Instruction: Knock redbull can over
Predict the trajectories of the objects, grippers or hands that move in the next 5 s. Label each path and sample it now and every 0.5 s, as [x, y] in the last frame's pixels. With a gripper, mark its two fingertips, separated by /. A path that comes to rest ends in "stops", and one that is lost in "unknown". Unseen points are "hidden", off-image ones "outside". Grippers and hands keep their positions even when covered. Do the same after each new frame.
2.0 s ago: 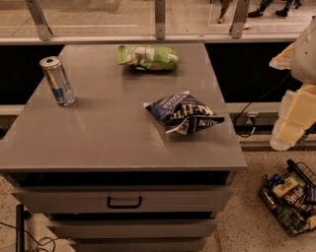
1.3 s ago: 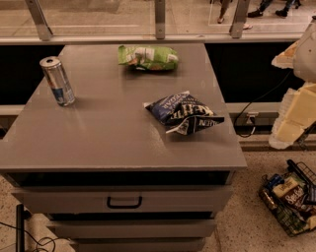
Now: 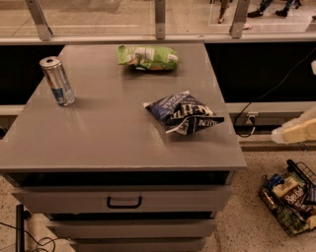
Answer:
robot gripper: [275, 136]/[313, 66] [256, 125]/[292, 57] [245, 123]/[279, 54] [214, 117]/[244, 49] [180, 110]/[208, 44] [142, 101]/[175, 43] [109, 95]/[147, 43] [100, 98]/[137, 49] [92, 100]/[127, 55] [80, 99]/[115, 57] [69, 97]/[103, 58]

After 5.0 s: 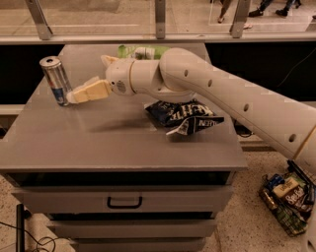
silver and blue Red Bull can: [58, 81] [58, 81] [58, 81] [58, 81] [58, 80] [60, 78] [65, 74] [71, 62] [78, 52] [83, 55] [92, 62]
robot gripper: [69, 97]/[103, 58] [59, 96]/[94, 58] [51, 96]/[86, 59] [43, 94]/[78, 57] [40, 87]/[66, 60] [42, 79]/[58, 62] [49, 76]/[63, 60] [57, 65]/[68, 48] [66, 60]/[73, 42] [75, 67]/[78, 46] [86, 76]/[85, 54]

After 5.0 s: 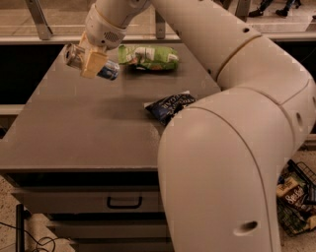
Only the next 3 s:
silver and blue Red Bull can: [92, 62] [97, 73] [102, 84] [102, 89] [101, 94] stops
robot gripper: [86, 76]/[85, 54] [96, 87]/[90, 64] [102, 96]/[94, 74] [102, 102]/[93, 81] [102, 108]/[92, 87] stops

